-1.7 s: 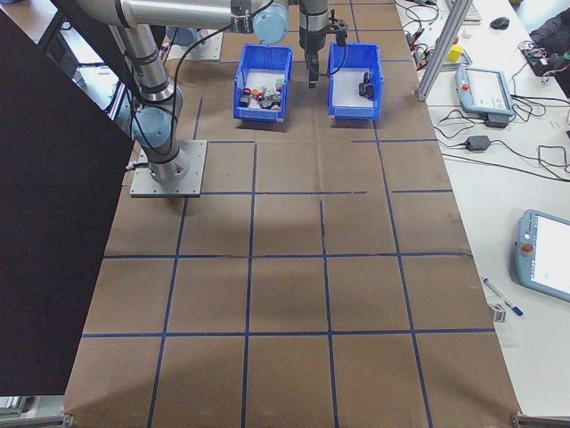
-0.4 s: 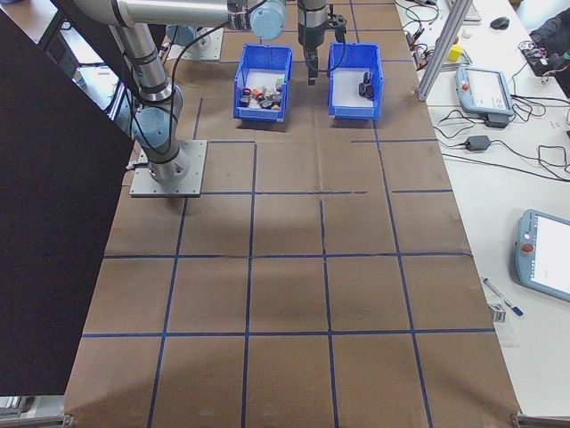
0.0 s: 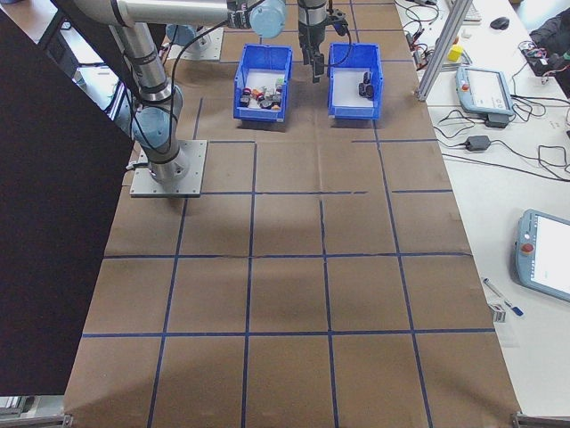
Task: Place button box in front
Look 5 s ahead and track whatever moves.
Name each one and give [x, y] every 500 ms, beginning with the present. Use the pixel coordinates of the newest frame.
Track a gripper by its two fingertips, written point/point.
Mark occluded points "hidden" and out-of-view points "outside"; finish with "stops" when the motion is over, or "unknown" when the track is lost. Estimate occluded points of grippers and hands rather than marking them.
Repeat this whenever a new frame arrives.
blue bin with coloured buttons: [264, 82] [264, 82] [264, 82] [264, 82] [264, 82] [264, 82] [264, 82] [264, 82] [274, 75] [284, 68] [297, 62]
blue bin with dark cylinders: [355, 80] [355, 80] [355, 80] [355, 80] [355, 80] [355, 80] [356, 80] [357, 81] [370, 91] [383, 101] [391, 113]
robot's left gripper: outside outside outside/[295, 2] [256, 16]/[275, 26] [239, 47]/[258, 52] [230, 55]/[250, 59] [236, 65]/[253, 68] [241, 73]/[249, 74] [242, 78]/[242, 78] [246, 74]/[246, 74] [273, 59]/[273, 59]
robot's right gripper: [307, 66]/[316, 83] [322, 68]/[338, 82] [336, 57]/[358, 65] [337, 45]/[360, 47] [325, 46]/[347, 46] [321, 61]/[342, 60] [329, 74]/[335, 73] [333, 74]/[334, 74] [338, 70]/[340, 70] [356, 79]/[357, 79] [363, 101]/[364, 101]

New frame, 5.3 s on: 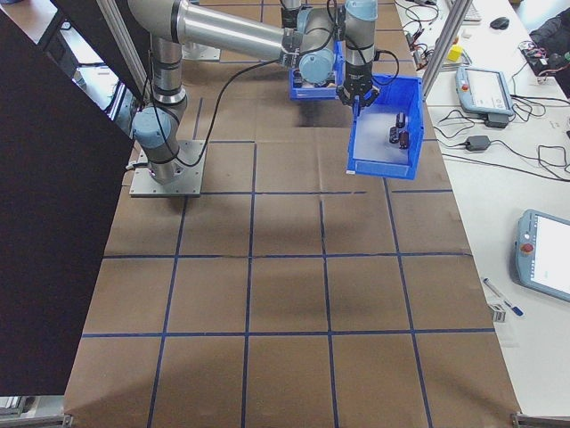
blue bin with coloured buttons: [316, 62] [347, 69] [352, 75] [353, 80] [354, 82] stops
blue bin with dark cylinders: [386, 127] [362, 144] [340, 147] [320, 147] [306, 141] [293, 136] [286, 126] [281, 115] [276, 103] [276, 100] [275, 97]
robot's left gripper: [295, 60]/[295, 60] [326, 68]/[326, 68] [331, 75]/[331, 75] [330, 79]/[330, 79] [331, 82]/[335, 82] [326, 80]/[337, 80] [321, 77]/[341, 78] [320, 60]/[341, 60] [304, 16]/[325, 19] outside outside
robot's right gripper: [355, 116]/[356, 117] [332, 134]/[333, 134] [310, 139]/[312, 139] [290, 138]/[291, 138] [270, 133]/[272, 133] [263, 129]/[265, 129] [261, 117]/[263, 117] [255, 104]/[257, 104] [250, 98]/[252, 98] [252, 91]/[254, 91] [252, 90]/[254, 90]

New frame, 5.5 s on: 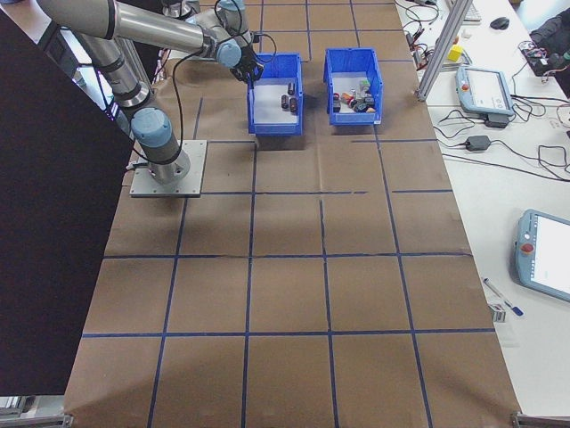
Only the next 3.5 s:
robot's right gripper: [244, 88]/[261, 88] [241, 85]/[263, 86] [246, 76]/[268, 77] [266, 81]/[285, 87] [282, 79]/[290, 95] [295, 74]/[296, 92] [302, 71]/[302, 90] [304, 70]/[304, 88]

